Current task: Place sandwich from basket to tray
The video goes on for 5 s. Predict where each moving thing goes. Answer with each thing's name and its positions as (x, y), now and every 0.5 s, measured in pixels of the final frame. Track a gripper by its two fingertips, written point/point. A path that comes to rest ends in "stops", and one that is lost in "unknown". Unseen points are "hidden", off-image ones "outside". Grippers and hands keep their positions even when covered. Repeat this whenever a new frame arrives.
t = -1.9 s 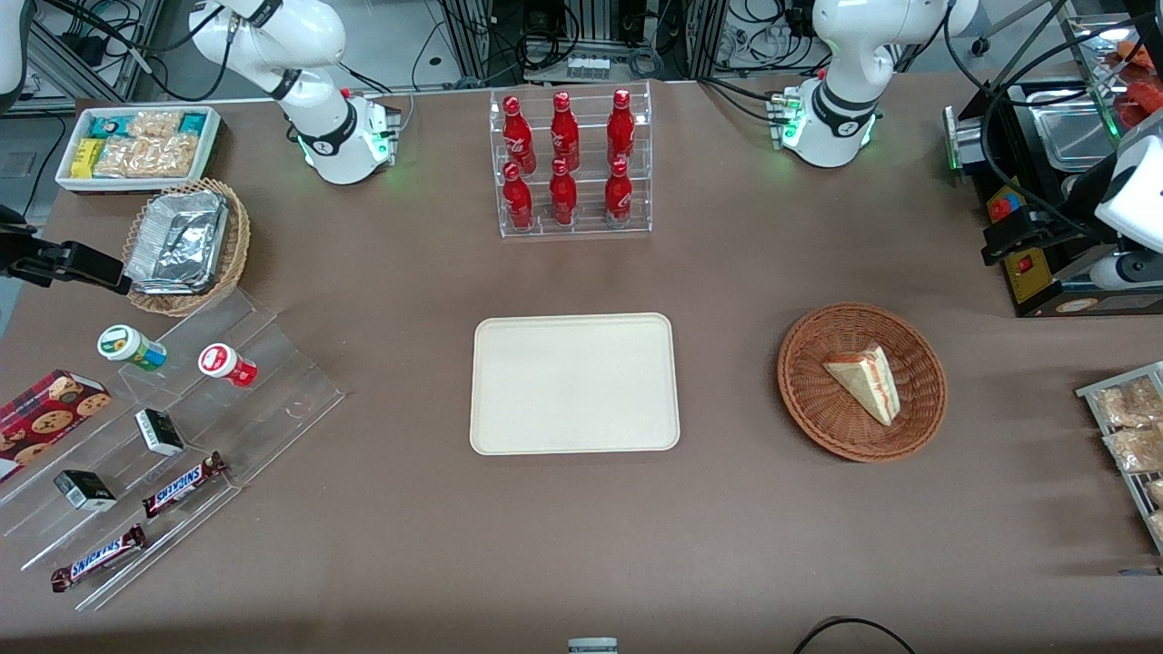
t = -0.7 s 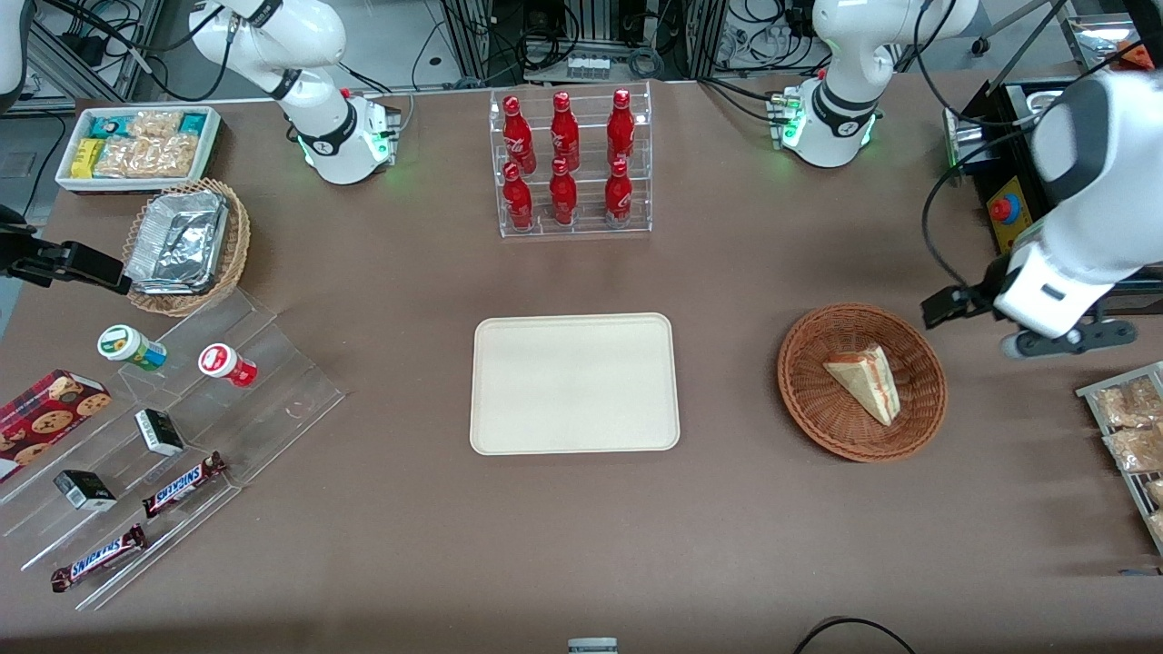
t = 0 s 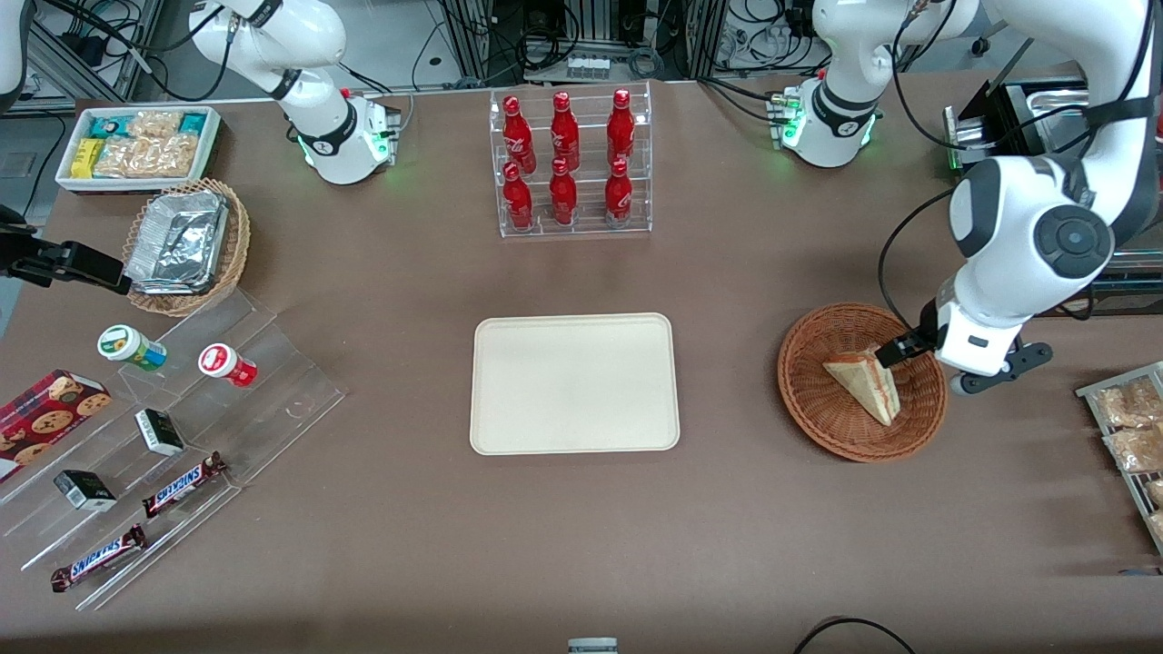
triangular sandwich: (867, 381) (867, 381) (867, 381) (869, 380) (890, 362) (800, 374) (709, 386) (627, 396) (618, 393) stops
gripper: (885, 363)/(934, 340) (862, 379)/(901, 352) (849, 383)/(878, 357) (852, 374)/(864, 364) (885, 340)/(893, 335) (793, 331)/(802, 329) (668, 351)/(677, 350) (624, 369)/(633, 369) stops

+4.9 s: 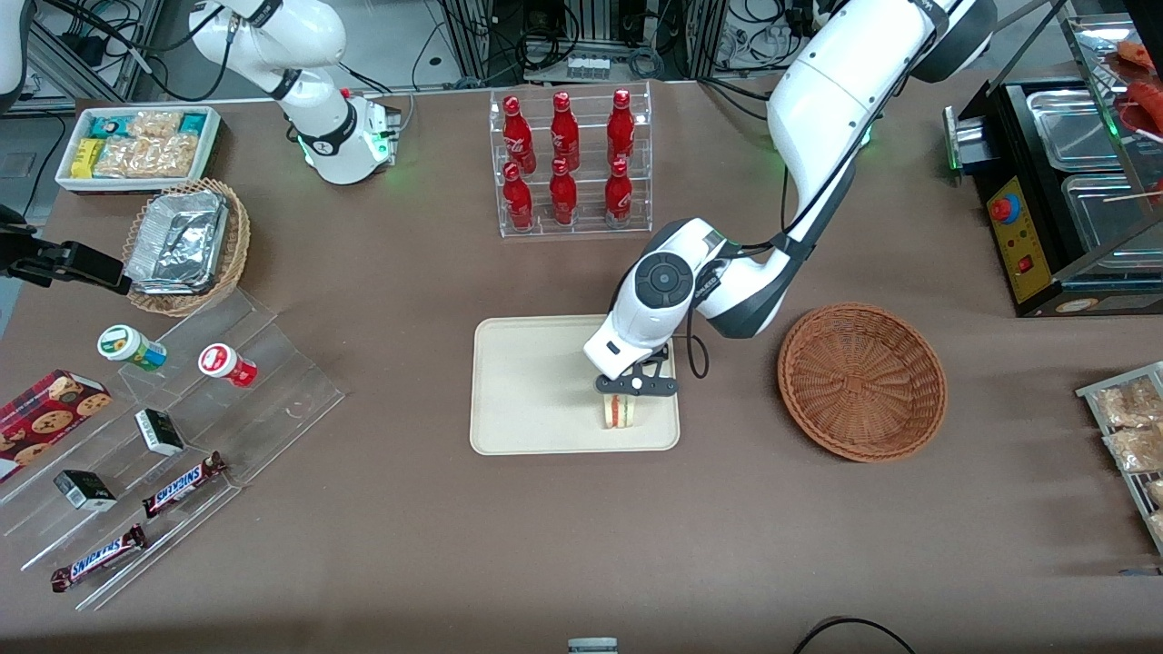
gripper: (616, 366)/(624, 366) (617, 365)/(626, 366) (604, 364)/(638, 364) (596, 364)/(645, 363) (595, 370)/(645, 369) (647, 383)/(702, 374) (735, 407)/(789, 388) (831, 402)/(889, 381) (912, 344)/(981, 332) (986, 257)/(1066, 247) (1039, 224)/(1121, 211)

